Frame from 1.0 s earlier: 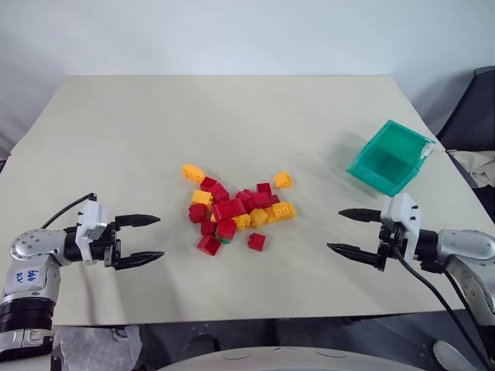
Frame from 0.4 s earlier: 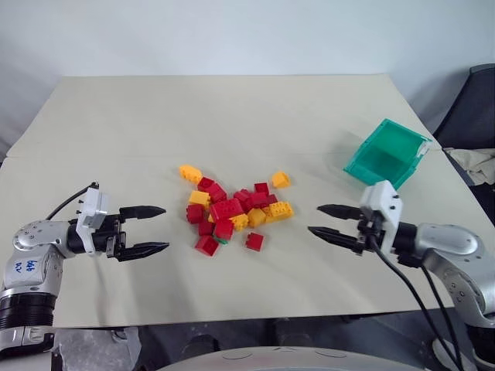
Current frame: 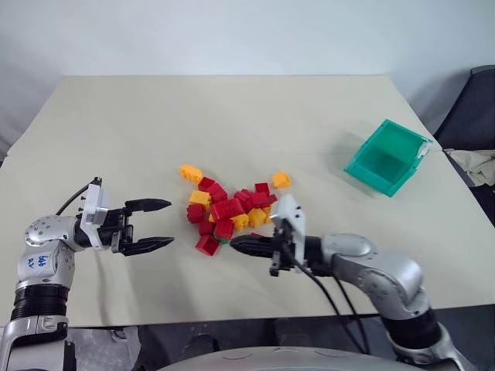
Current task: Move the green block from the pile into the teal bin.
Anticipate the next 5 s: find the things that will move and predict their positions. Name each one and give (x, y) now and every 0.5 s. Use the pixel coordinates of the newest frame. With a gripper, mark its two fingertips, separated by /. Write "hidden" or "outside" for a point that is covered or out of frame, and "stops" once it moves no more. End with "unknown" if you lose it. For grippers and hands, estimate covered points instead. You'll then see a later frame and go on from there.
green block: (222, 233) (224, 230) (224, 230) (224, 229) (224, 228) (219, 229) (213, 230) (207, 231) (202, 229) (196, 227) (194, 224)
long curved red block: (227, 209) (229, 192) (254, 165) (254, 164) (254, 163) (252, 163) stops
small red block: (224, 229) (227, 209) (234, 202) hidden hidden hidden hidden hidden hidden hidden hidden
small red block: (271, 200) (275, 200) hidden hidden (282, 196) hidden hidden (302, 194) (304, 194) stops
small red block: (207, 245) (208, 245) (208, 245) (208, 244) (208, 243) (205, 244) (202, 246) (199, 247) (198, 248) stops
small red block: (206, 227) (207, 227) (207, 227) (207, 226) (207, 226) (204, 225) (201, 225) (197, 224) (192, 224) (185, 223) (181, 223)
small red block: (195, 213) (196, 213) (196, 213) (196, 212) (196, 211) (194, 211) (191, 210) (189, 209) (185, 208) (181, 206) (179, 206)
right gripper: (230, 241)/(230, 244) (211, 205)/(211, 208) (246, 193)/(246, 197) (238, 205)/(236, 223) (230, 216)/(225, 248) (222, 216)/(220, 246) (215, 218)/(217, 247) (209, 220)/(214, 248) (201, 218)/(205, 241) (194, 216)/(195, 239) (190, 214)/(189, 237)

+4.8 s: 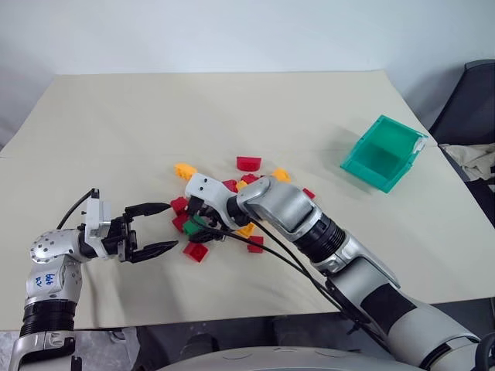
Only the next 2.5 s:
green block: (193, 226) (194, 223) (301, 159) (379, 127) (398, 136) (392, 158)
long curved red block: (248, 163) (248, 163) (254, 163) (258, 163) stops
small red block: (307, 195) (306, 196) (311, 197) (315, 198) stops
small red block: (182, 223) (180, 223) (186, 221) (190, 220) stops
small red block: (179, 206) (179, 206) (185, 205) (189, 205) stops
small yellow block: (245, 228) (246, 227) (251, 228) (254, 228) stops
left gripper: (171, 206)/(179, 242) (173, 201)/(181, 237) (217, 170)/(229, 204) (253, 146)/(269, 178) (243, 147)/(260, 177) (179, 179)/(194, 207)
right gripper: (191, 215)/(189, 238) (188, 213)/(188, 234) (297, 151)/(290, 168) (374, 119)/(366, 135) (376, 135)/(366, 158) (334, 186)/(324, 222)

